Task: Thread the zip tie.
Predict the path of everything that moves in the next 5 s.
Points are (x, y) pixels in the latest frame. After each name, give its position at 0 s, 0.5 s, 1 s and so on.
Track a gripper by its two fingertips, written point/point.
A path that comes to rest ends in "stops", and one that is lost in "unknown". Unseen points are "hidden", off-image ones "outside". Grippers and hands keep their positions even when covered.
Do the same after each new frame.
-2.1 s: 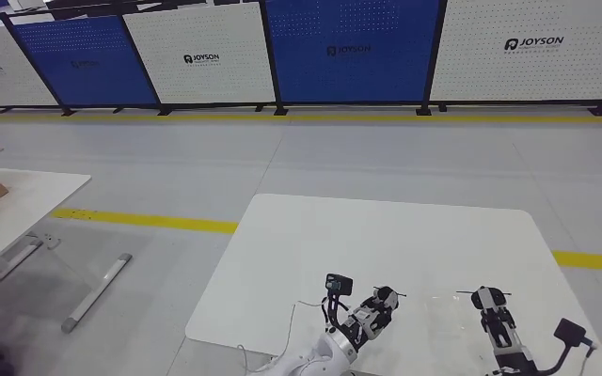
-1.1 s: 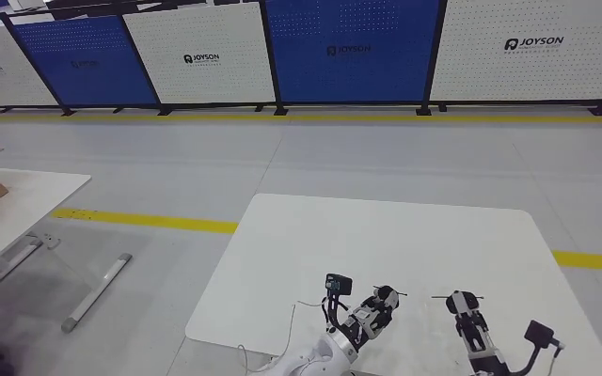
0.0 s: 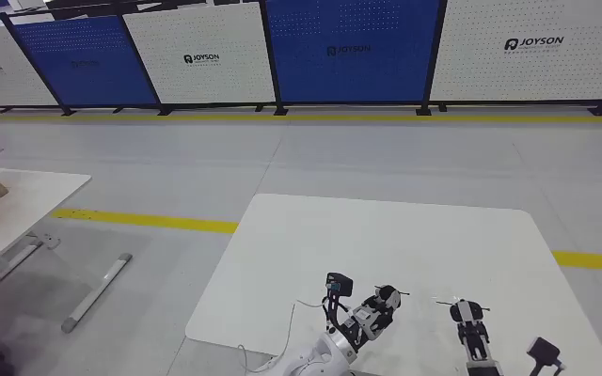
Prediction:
black zip tie: (463, 305) (460, 315) (440, 302) (442, 299) (442, 299) (442, 300) (446, 303) (448, 305) (464, 302) (478, 300) (483, 301)
robot's right gripper: (461, 299)/(461, 299) (458, 308)/(458, 308) (438, 295)/(438, 295) (436, 293)/(436, 294) (440, 293)/(440, 293) (437, 293)/(437, 293) (444, 299)/(444, 299) (442, 297)/(442, 297) (466, 296)/(466, 296) (466, 293)/(466, 293) (479, 295)/(478, 295)

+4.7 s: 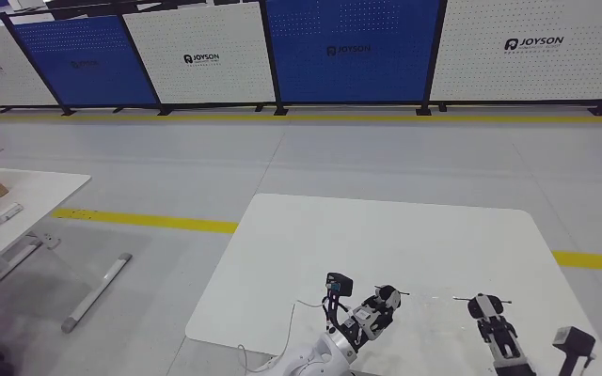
black zip tie: (483, 300) (483, 302) (479, 301) (476, 301) (469, 300) (451, 297) (448, 296) (444, 297) (435, 297) stops
robot's right gripper: (478, 293)/(478, 293) (479, 295)/(478, 295) (479, 295)/(478, 295) (477, 295)/(477, 295) (458, 293)/(458, 293) (445, 290)/(445, 290) (445, 290)/(445, 290) (438, 292)/(439, 292) (433, 291)/(433, 291) stops

